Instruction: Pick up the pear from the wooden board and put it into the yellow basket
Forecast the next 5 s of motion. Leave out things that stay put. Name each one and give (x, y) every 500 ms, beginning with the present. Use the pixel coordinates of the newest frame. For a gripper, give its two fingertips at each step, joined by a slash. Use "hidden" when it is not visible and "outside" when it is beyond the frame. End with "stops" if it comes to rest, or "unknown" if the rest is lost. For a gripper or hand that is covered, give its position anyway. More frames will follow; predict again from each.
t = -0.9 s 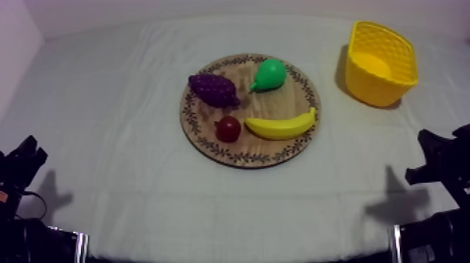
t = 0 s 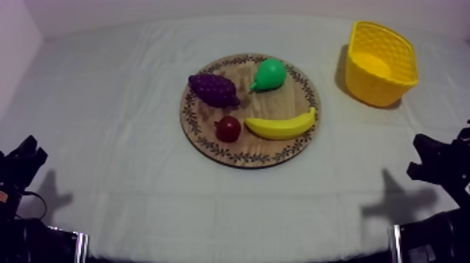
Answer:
green toy pear: (269, 75) (269, 75) (269, 75) (269, 75) (269, 75) (269, 75) (269, 75) (269, 75) (269, 75) (271, 72) (284, 53)
robot's right gripper: (419, 139)/(419, 139) (436, 67)/(436, 68) outside outside (274, 31)/(274, 31) (248, 35)/(297, 43) (256, 52)/(304, 59) (253, 68)/(297, 72) (255, 63)/(295, 67) (254, 73)/(289, 74) (258, 74)/(288, 74)

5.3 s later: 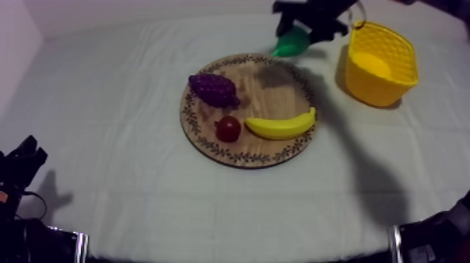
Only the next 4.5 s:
green toy pear: (292, 42) (377, 26) (376, 39) (375, 53) (374, 67) (379, 68) stops
robot's right gripper: (278, 43)/(309, 46) (363, 19)/(392, 28) (379, 41)/(405, 50) (367, 52)/(392, 60) (362, 49)/(389, 58) (408, 38)/(409, 39) (439, 51)/(439, 51) (429, 115)/(429, 115) (419, 140)/(419, 140) (420, 136)/(420, 136)

